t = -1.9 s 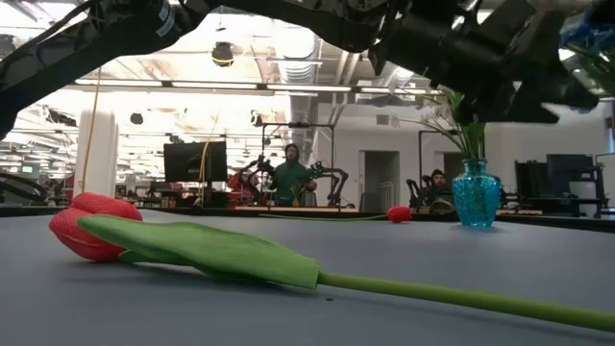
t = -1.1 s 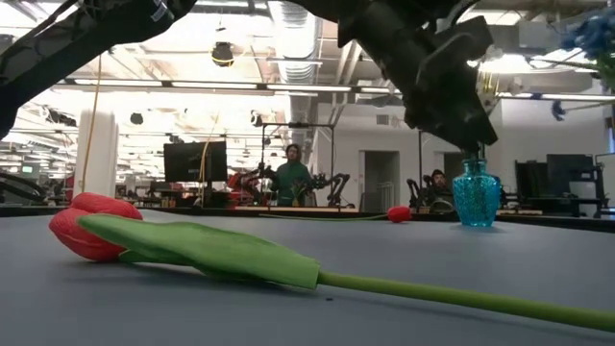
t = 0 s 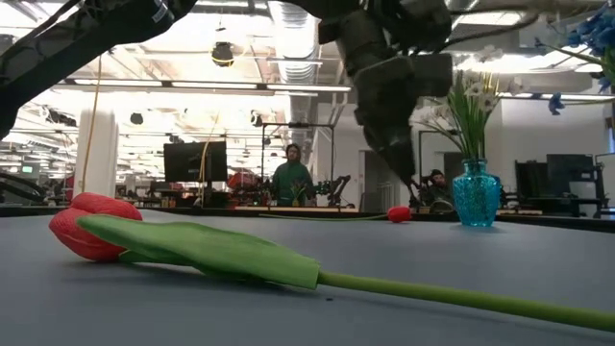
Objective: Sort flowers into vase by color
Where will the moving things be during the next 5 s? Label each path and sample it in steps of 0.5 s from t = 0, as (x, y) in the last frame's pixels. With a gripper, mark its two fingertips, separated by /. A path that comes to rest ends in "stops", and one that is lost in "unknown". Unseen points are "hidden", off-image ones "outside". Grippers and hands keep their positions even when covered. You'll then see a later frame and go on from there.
bunch of blue flowers: (610, 62) (610, 62) (610, 62) (610, 62) hidden hidden hidden (612, 60) (610, 59) (608, 58) (597, 54)
robot's left gripper: (409, 181)/(413, 171) (318, 199)/(308, 195) (296, 142)/(285, 139) (244, 141)/(242, 132) (254, 132)/(253, 120) stops
robot's right gripper: outside (523, 65)/(513, 82) (596, 126)/(567, 133) outside/(600, 170) outside outside outside outside outside outside outside

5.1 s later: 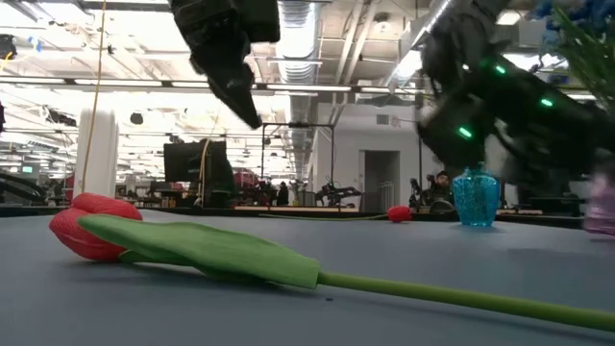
pink ribbed glass vase: (612, 183) (558, 181) (504, 180) stops
bunch of blue flowers: (596, 53) (549, 48) (502, 43) (497, 46) (492, 49) stops
robot's left gripper: (254, 130)/(251, 118) (284, 93)/(282, 81) (282, 96)/(277, 86) (282, 97)/(277, 87) (268, 96)/(263, 89) (250, 62)/(248, 51) (256, 69)/(255, 54) (269, 73)/(267, 44) (260, 41)/outside outside outside
robot's right gripper: outside (582, 201)/(562, 205) (527, 201)/(521, 211) (505, 191)/(503, 204) (396, 159)/(408, 177) (346, 33)/(359, 71) outside outside outside outside outside/(573, 180)

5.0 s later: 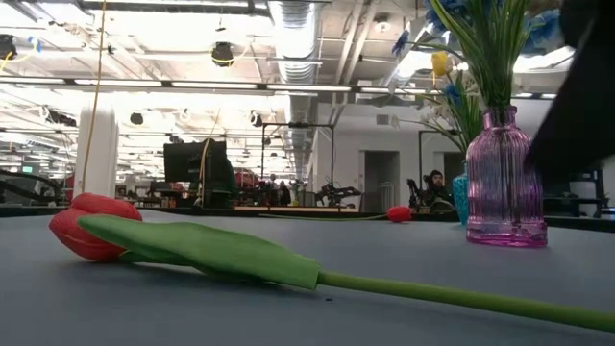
robot's right gripper: outside/(573, 180) outside/(514, 340) outside outside outside outside outside outside outside outside outside

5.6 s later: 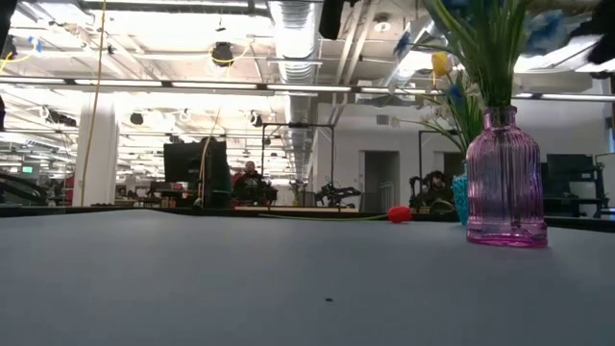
pink ribbed glass vase: (504, 180) (504, 180) (504, 180) (504, 180) (502, 180) (500, 180) (497, 181) (495, 181) stops
bunch of blue flowers: (491, 50) (491, 50) (491, 50) (491, 50) (488, 51) (484, 53) (481, 54) stops
robot's left gripper: outside outside outside outside (439, 5)/(439, 5) outside outside outside outside outside outside
robot's right gripper: (599, 41)/(599, 73) (535, 85)/(543, 101) (531, 138)/(540, 151) (524, 148)/(535, 163) (518, 149)/(529, 163) (510, 148)/(523, 162) (509, 146)/(522, 162) (506, 142)/(520, 160) (507, 143)/(520, 159) (507, 143)/(520, 159) (500, 136)/(513, 154)

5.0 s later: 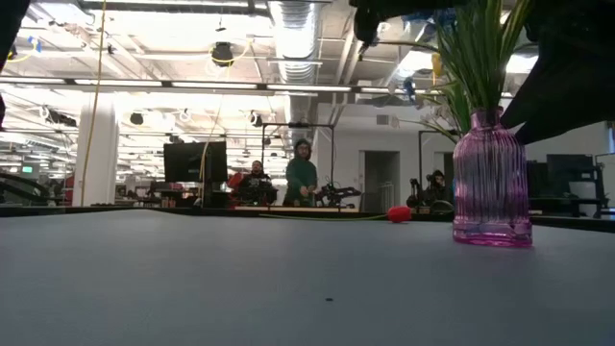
red tulip with broad green leaf: (482, 10) (479, 22) (473, 37) (463, 40) (452, 40) (448, 40) stops
red tulip with thin bare stem: (357, 217) (357, 217) (357, 217) (357, 217) (357, 217) (357, 217) (357, 217) (357, 217) (356, 217) (351, 215) (348, 201)
pink ribbed glass vase: (490, 181) (490, 180) (485, 178) (474, 179) stops
bunch of blue flowers: (477, 55) (477, 57) (478, 58) (467, 54) (463, 52) stops
robot's left gripper: outside (464, 18)/(464, 18) (486, 63)/(486, 63) (466, 54)/(474, 39) (428, 38)/(432, 8) (333, 29)/(330, 8) (292, 137)/(293, 135) (301, 199)/(300, 198) (298, 221)/(295, 223) (290, 230)/(290, 230) (283, 198)/(283, 198)
robot's right gripper: (500, 136)/(513, 154) (499, 136)/(513, 154) (494, 136)/(509, 154) (496, 139)/(510, 156) (499, 141)/(512, 158) (519, 136)/(527, 155) (558, 101)/(564, 130) (547, 90)/(575, 129) (557, 73)/(586, 118) (583, 30)/(609, 84) (584, 33)/(606, 85)

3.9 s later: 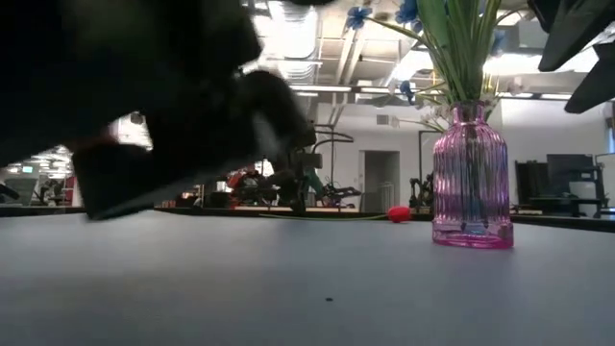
red tulip with thin bare stem: (357, 217) (352, 215) (346, 214) (354, 162) hidden hidden hidden hidden hidden hidden hidden
robot's left gripper: (304, 215)/(301, 216) (293, 229)/(291, 229) (284, 213)/(284, 213) (267, 120)/(267, 120) outside outside outside outside outside outside (345, 8)/outside
robot's right gripper: (543, 81)/(572, 123) (583, 35)/(610, 88) (583, 33)/(608, 85) outside/(580, 42) outside outside outside outside outside outside outside

